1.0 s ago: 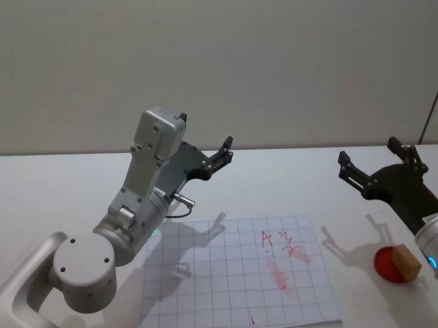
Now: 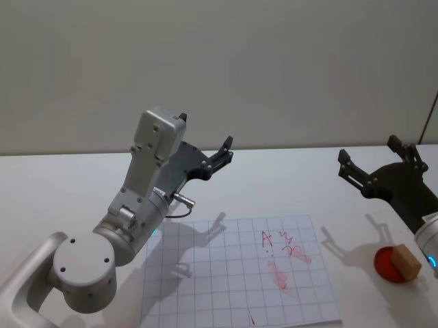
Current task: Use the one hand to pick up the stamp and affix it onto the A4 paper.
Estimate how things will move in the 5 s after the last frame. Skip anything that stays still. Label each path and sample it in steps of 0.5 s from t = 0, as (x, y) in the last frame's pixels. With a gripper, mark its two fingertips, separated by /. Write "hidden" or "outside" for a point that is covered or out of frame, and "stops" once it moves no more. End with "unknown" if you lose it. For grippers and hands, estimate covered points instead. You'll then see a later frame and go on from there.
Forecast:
robot's right gripper: (342, 157)/(388, 143) (342, 157)/(388, 143) (342, 157)/(388, 143) (345, 158)/(391, 144) (394, 197)/outside (412, 240)/outside (412, 266)/outside (403, 273)/outside (395, 274)/(433, 253) (397, 271)/(421, 257) (404, 267)/(413, 262)

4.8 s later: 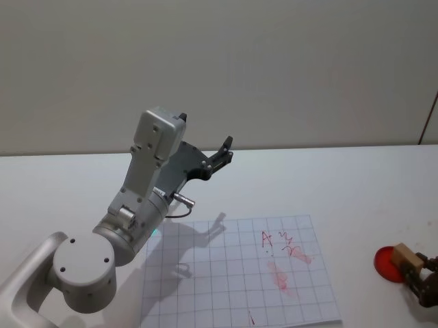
wooden block stamp: (407, 260) (404, 251) (371, 231) (341, 242) (325, 268) (314, 274) (316, 247) (345, 192) (396, 191) (427, 221) (432, 246)
gridded A4 paper with red marks: (235, 273) (235, 273) (235, 273) (235, 273) (234, 273) (225, 273) (218, 272) stops
robot's right gripper: (402, 268)/(415, 261) (401, 259)/(409, 254) (373, 234)/(381, 228) (336, 248)/(343, 241) (324, 284)/(330, 276) (316, 291)/(321, 282) (309, 254)/(314, 246) (342, 200)/(350, 193) (395, 195)/(404, 190) (427, 231)/(436, 226) (431, 259)/outside

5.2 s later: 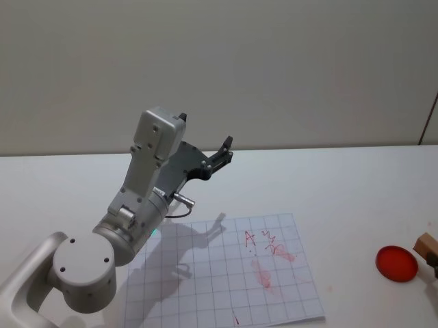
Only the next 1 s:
wooden block stamp: (430, 250) (425, 251) (420, 257)
robot's right gripper: (429, 259)/(437, 253) (424, 260)/(432, 254) (417, 266)/(425, 261)

